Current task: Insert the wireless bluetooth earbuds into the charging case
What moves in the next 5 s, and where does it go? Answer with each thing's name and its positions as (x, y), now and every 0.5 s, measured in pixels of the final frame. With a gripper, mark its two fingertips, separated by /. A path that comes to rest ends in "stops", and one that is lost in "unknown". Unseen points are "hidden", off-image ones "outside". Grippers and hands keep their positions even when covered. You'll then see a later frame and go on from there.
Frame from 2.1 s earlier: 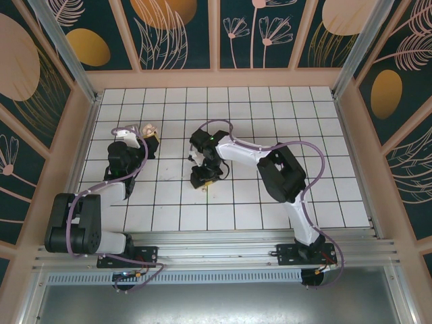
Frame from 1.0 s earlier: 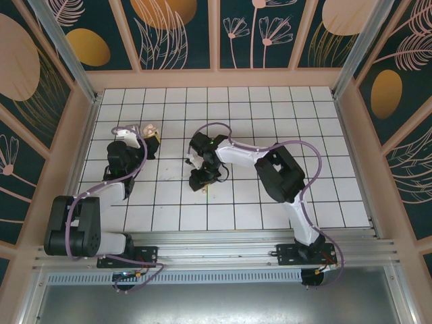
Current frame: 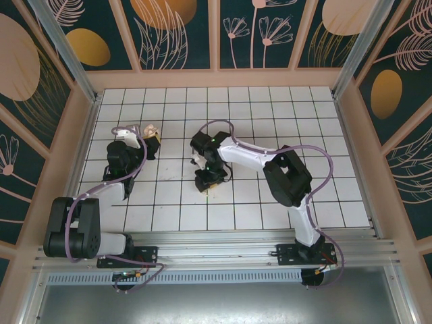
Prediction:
cream earbud charging case: (151, 131) (151, 131) (151, 131) (151, 131) (153, 130) (166, 133) (175, 134) (176, 134) stops
cream wireless earbud: (205, 192) (205, 191) (205, 191) (206, 192) (208, 189) hidden hidden (182, 132) stops
robot's left gripper: (153, 136)/(156, 136) (153, 136)/(156, 136) (153, 137)/(156, 136) (154, 137)/(157, 137) (155, 137)/(158, 137) (167, 138)/(170, 139) (178, 140)/(180, 142) stops
robot's right gripper: (203, 191)/(210, 187) (200, 189)/(206, 186) (201, 192)/(206, 189) (203, 194)/(208, 190) (204, 192)/(207, 190) (195, 151)/(198, 150) (184, 128)/(187, 128) (182, 128)/(185, 128) (183, 129)/(185, 129) stops

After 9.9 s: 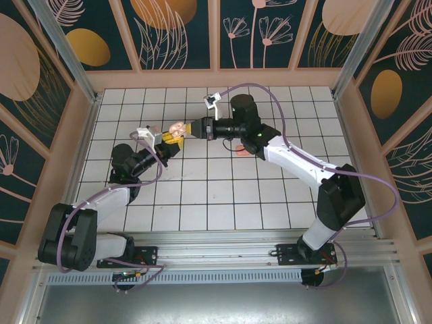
robot's right gripper: (187, 128)/(189, 128) (186, 127)/(189, 127) (185, 127)/(188, 126) (182, 130)/(185, 129) (184, 127)/(187, 126) (186, 130)/(188, 129) (180, 130)/(182, 130) (180, 134)/(183, 133) (189, 124)/(192, 123) (186, 124)/(190, 123) (186, 128)/(188, 127)

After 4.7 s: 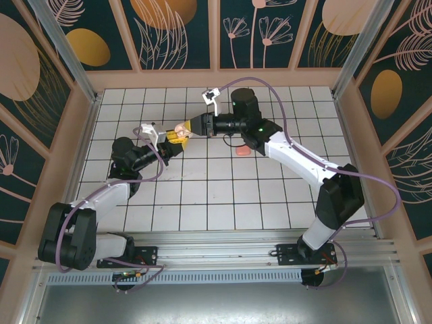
cream earbud charging case: (183, 130) (184, 132) (184, 134) (186, 134) (188, 134) (188, 136) (188, 136) (191, 137) (192, 137) (193, 132) (194, 138)
cream wireless earbud: (186, 130) hidden hidden hidden (190, 134) (190, 136) (191, 136) (194, 138) hidden hidden hidden
robot's left gripper: (185, 135)/(187, 138) (185, 137)/(187, 140) (187, 139)/(189, 142) (189, 140)/(190, 143) (189, 139)/(190, 142) (189, 140)/(191, 144) (190, 141)/(191, 144) (192, 141)/(193, 145) (192, 141)/(193, 145) (190, 134)/(192, 136) (192, 143)/(194, 142)
robot's right gripper: (186, 125)/(189, 124) (186, 129)/(188, 129) (185, 135)/(187, 133) (191, 130)/(195, 127) (191, 130)/(195, 128) (190, 134)/(193, 132) (190, 134)/(195, 131) (191, 128)/(197, 124) (188, 135)/(191, 133) (221, 121)/(228, 122) (227, 119)/(234, 122)

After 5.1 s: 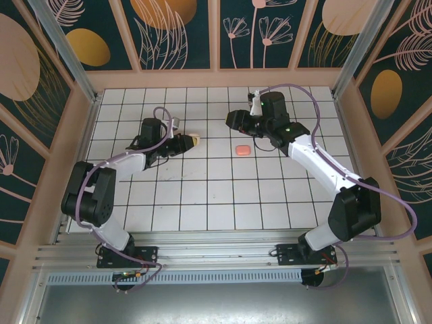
cream earbud charging case: (194, 139) (202, 146) (201, 150) stops
robot's left gripper: (193, 143)/(195, 143) (201, 150)/(203, 148) (201, 155)/(204, 153) (199, 155)/(204, 153) (191, 155)/(201, 152) (164, 139)/(184, 135) (95, 140)/(120, 130) (104, 161)/(126, 151) (108, 153)/(131, 145) (111, 150)/(135, 145) (115, 147)/(139, 144)
robot's right gripper: (227, 119)/(234, 122) (227, 124)/(235, 127) (227, 125)/(235, 128) (227, 125)/(235, 128) (228, 125)/(235, 128) (231, 126)/(246, 131) (275, 134)/(297, 140) (296, 147)/(319, 154) (304, 147)/(326, 155) (293, 148)/(315, 153) (292, 147)/(314, 150)

